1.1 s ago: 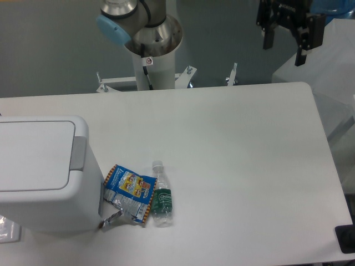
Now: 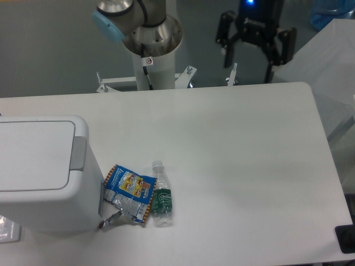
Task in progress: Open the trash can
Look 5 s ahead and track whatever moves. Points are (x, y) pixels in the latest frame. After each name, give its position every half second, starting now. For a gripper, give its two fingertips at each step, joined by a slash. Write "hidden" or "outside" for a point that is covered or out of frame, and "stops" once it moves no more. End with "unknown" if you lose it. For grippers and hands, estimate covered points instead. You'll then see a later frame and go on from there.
gripper: (262, 95)/(224, 81) (212, 123)/(168, 114) (159, 142)/(116, 131) (126, 160)/(80, 151) (122, 165)/(77, 158) (119, 173)/(75, 165) (119, 176)/(75, 169) (119, 178)/(76, 171) (120, 180)/(77, 172) stops

